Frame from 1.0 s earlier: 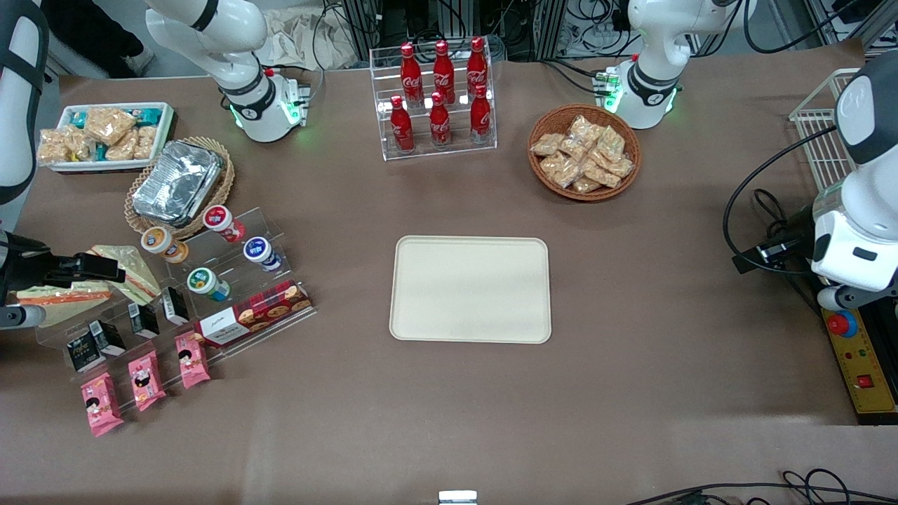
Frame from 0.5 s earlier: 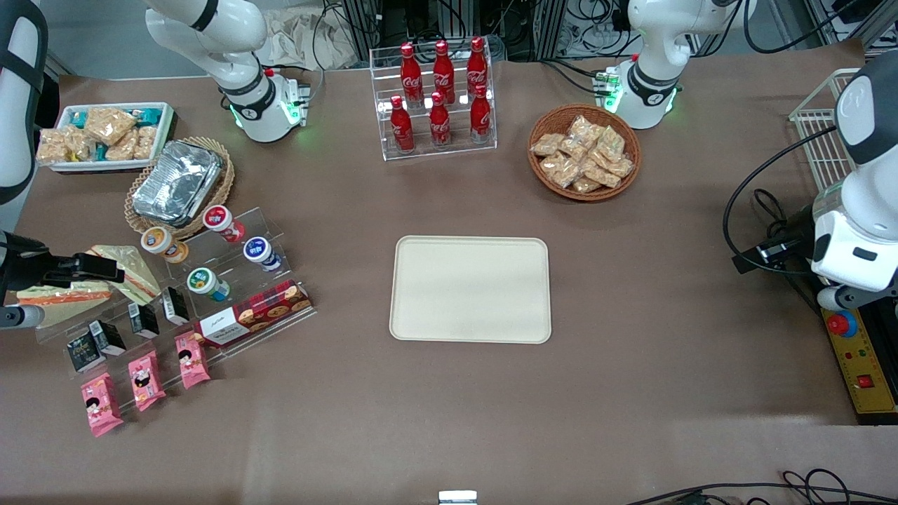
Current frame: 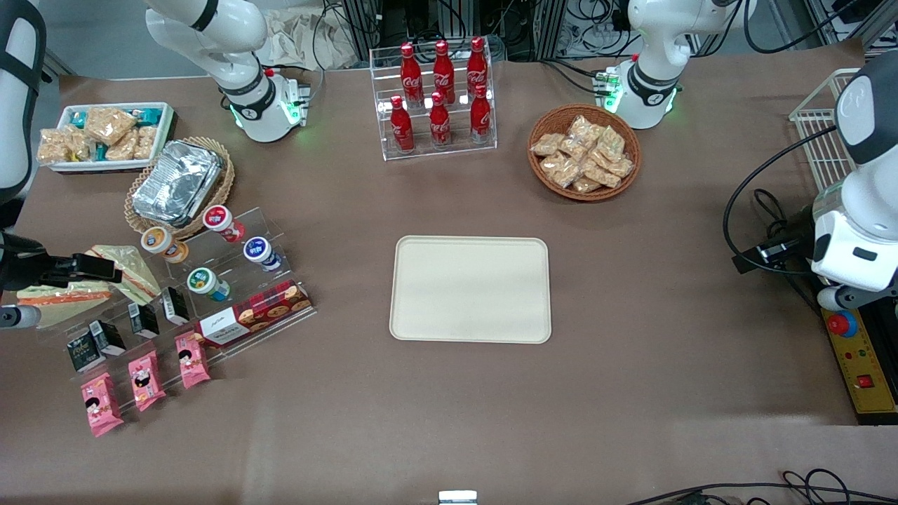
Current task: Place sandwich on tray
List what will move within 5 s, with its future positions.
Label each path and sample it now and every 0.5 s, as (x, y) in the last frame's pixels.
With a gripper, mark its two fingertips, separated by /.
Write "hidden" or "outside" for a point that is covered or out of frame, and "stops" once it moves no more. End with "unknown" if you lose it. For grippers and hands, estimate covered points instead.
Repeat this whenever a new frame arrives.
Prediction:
wrapped triangular sandwich: (62, 300) (62, 300) (62, 300) (62, 300) (62, 300) (62, 300) (62, 300) (59, 300) (49, 302) (45, 303) (127, 292)
left gripper: (121, 272)/(121, 278) (84, 272)/(84, 278) (58, 278)/(54, 281) (34, 286)/(25, 280) (30, 302)/(10, 264) (34, 312)/(20, 273) (44, 314)/(31, 278) (49, 310)/(32, 286) (38, 307)/(22, 291) (31, 305)/(20, 293) (114, 295)/(105, 285)

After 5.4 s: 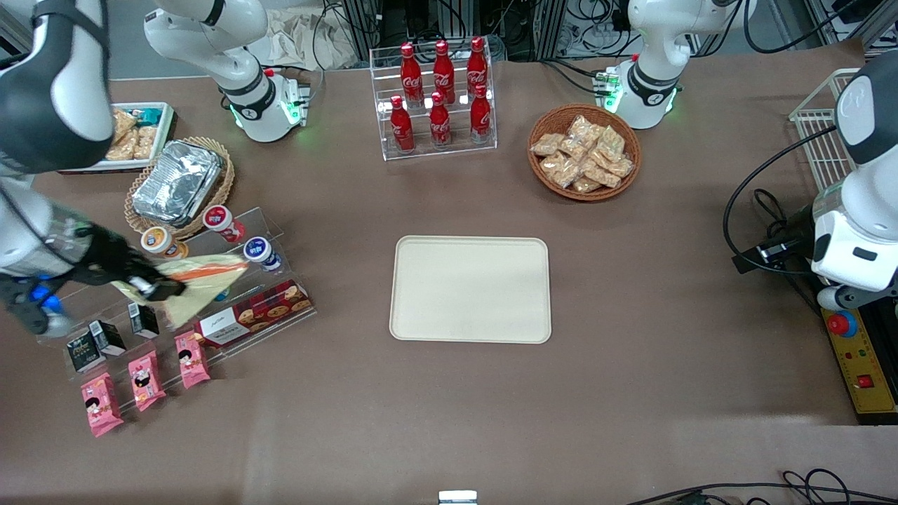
wrapped triangular sandwich: (196, 283) (314, 290) (398, 297) (438, 304) (444, 308) (450, 312) stops
left gripper: (185, 288)/(177, 278) (312, 292)/(303, 280) (400, 300)/(392, 285) (438, 311)/(431, 296) (441, 318)/(434, 298) (444, 325)/(438, 301) (443, 332)/(436, 302) (396, 328)/(384, 298) (290, 309)/(281, 300) (182, 290)/(180, 294) (134, 276)/(134, 281)

